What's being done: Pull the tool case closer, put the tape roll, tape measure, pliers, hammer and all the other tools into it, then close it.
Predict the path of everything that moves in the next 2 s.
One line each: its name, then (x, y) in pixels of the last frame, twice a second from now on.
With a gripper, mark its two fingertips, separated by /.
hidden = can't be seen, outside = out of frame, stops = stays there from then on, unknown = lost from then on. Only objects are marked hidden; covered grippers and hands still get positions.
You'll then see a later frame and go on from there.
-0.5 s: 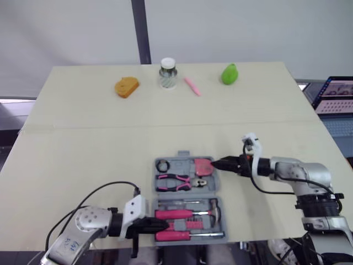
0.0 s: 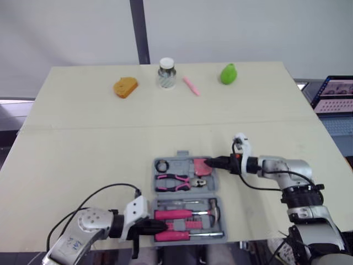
gray tool case: (189, 200) (188, 198) (189, 203) (190, 212) (191, 218)
left gripper: (168, 226)/(164, 229) (168, 226)/(165, 228) (156, 225)/(153, 228) (135, 226)/(132, 229) (123, 226)/(119, 229)
right gripper: (204, 162)/(211, 165) (201, 163)/(209, 161) (213, 176)/(219, 182) (235, 199)/(237, 220) (248, 213)/(247, 242)

